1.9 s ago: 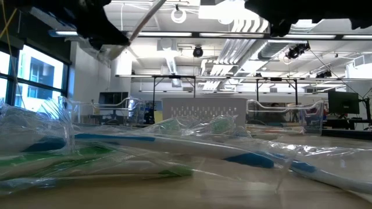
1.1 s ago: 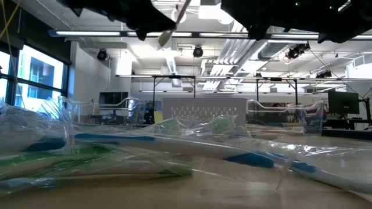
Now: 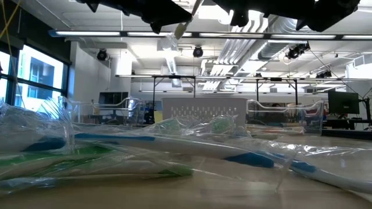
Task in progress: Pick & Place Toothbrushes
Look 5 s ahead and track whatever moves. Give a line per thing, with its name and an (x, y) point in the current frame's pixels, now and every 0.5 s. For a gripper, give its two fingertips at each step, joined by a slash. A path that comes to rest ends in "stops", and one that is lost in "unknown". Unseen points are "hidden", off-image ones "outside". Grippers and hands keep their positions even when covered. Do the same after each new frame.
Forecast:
wrapped orange and white toothbrush: (198, 3) (199, 3) (200, 9) (202, 16) (216, 33) (238, 58) (267, 85) (278, 103) (280, 120) (279, 128) (279, 129)
robot's left gripper: (191, 19)/(191, 18) (191, 19)/(191, 19) (191, 18)/(191, 18) (189, 15)/(189, 11) (174, 6)/(172, 2) outside outside stops
robot's right gripper: outside outside outside outside (218, 17)/(218, 18) (238, 53)/(239, 53) (261, 75)/(262, 75) (270, 92)/(271, 92) (270, 109)/(272, 107) (263, 100)/(265, 96) (248, 69)/(250, 68)

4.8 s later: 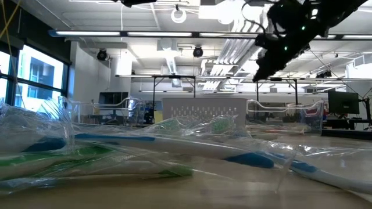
robot's left gripper: outside (155, 4)/(152, 0) (155, 5)/(152, 2) (155, 5)/(152, 2) (155, 5)/(152, 2) (155, 5)/(152, 2) (155, 6)/(152, 2) (138, 26)/(133, 17) (135, 51)/(128, 45) (138, 87)/(131, 85) (137, 107)/(132, 106)
robot's right gripper: (254, 79)/(257, 77) (237, 55)/(238, 56) (232, 33)/(232, 34) (233, 17)/(232, 18) (237, 7)/(237, 8) (240, 2)/(239, 3) (240, 2)/(239, 3) (240, 3)/(239, 4) (240, 4)/(239, 5) (241, 7)/(240, 8) (237, 19)/(236, 20)

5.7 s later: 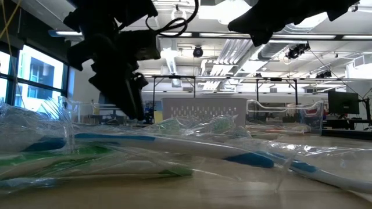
robot's left gripper: (141, 119)/(134, 117) (141, 126)/(134, 125) (141, 134)/(133, 133) (140, 134)/(133, 133) (140, 134)/(133, 133) (139, 134)/(135, 133) stops

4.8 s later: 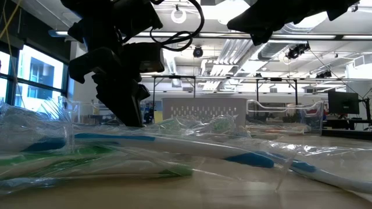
wrapped blue and white toothbrush: (145, 132) (145, 132) (146, 131) (156, 92) (141, 60) (127, 68) (110, 79) (106, 102) (109, 113) (109, 116) (109, 119)
robot's left gripper: (137, 133)/(137, 133) (137, 133)/(137, 133) (138, 131)/(138, 131) (151, 89)/(151, 89) (139, 58)/(139, 58) (128, 61)/(128, 61) (112, 78)/(112, 78) (107, 100)/(107, 100) (105, 109)/(105, 109) (109, 112)/(109, 112) (109, 112)/(109, 112)
robot's right gripper: (230, 25)/(230, 26) (230, 25)/(230, 26) (231, 25)/(230, 26) (231, 26)/(230, 27) (232, 26)/(232, 27) (235, 32)/(234, 33) (235, 32)/(235, 33) (236, 32)/(235, 33) (235, 32)/(235, 33) (234, 28)/(233, 29) (234, 28)/(233, 29)

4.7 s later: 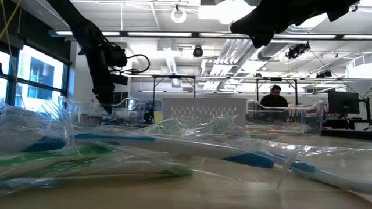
robot's left gripper: (110, 112)/(110, 112) (108, 111)/(109, 112) (109, 111)/(109, 112) (123, 99)/(123, 100) (140, 50)/(140, 51) (137, 34)/(135, 35) (132, 12)/(127, 13) (132, 2)/(126, 1) (135, 8)/(130, 8) (135, 16)/(130, 15) (133, 16)/(128, 12)
robot's right gripper: (234, 28)/(233, 29) (234, 28)/(233, 29) (234, 28)/(233, 29) (234, 28)/(233, 29) (232, 32)/(231, 33) (231, 31)/(231, 31) (227, 17)/(227, 18) (224, 5)/(224, 6) (224, 4)/(224, 5) (228, 6)/(228, 7) (229, 10)/(228, 12)

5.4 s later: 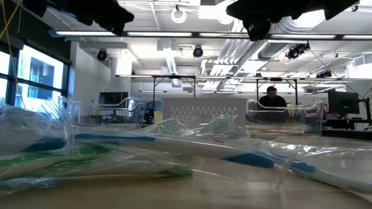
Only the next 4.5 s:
wrapped toothbrush with pale bristles: hidden hidden hidden hidden hidden hidden hidden hidden (120, 120) (131, 96)
robot's left gripper: (132, 18)/(126, 13) (131, 43)/(126, 38) (132, 79)/(131, 79) (122, 104)/(121, 104) (128, 109)/(123, 107) (121, 137)/(115, 137) (123, 148)/(118, 150) (114, 151)/(113, 151) (110, 133)/(109, 133) (122, 98)/(122, 98)
robot's right gripper: (229, 11)/(229, 12) (230, 15)/(230, 16) (230, 17)/(230, 18) (233, 23)/(232, 24) (238, 32)/(237, 33) (241, 39)/(241, 40) (241, 38)/(240, 39) (241, 38)/(240, 39) (245, 34)/(244, 35) (245, 32)/(244, 33)

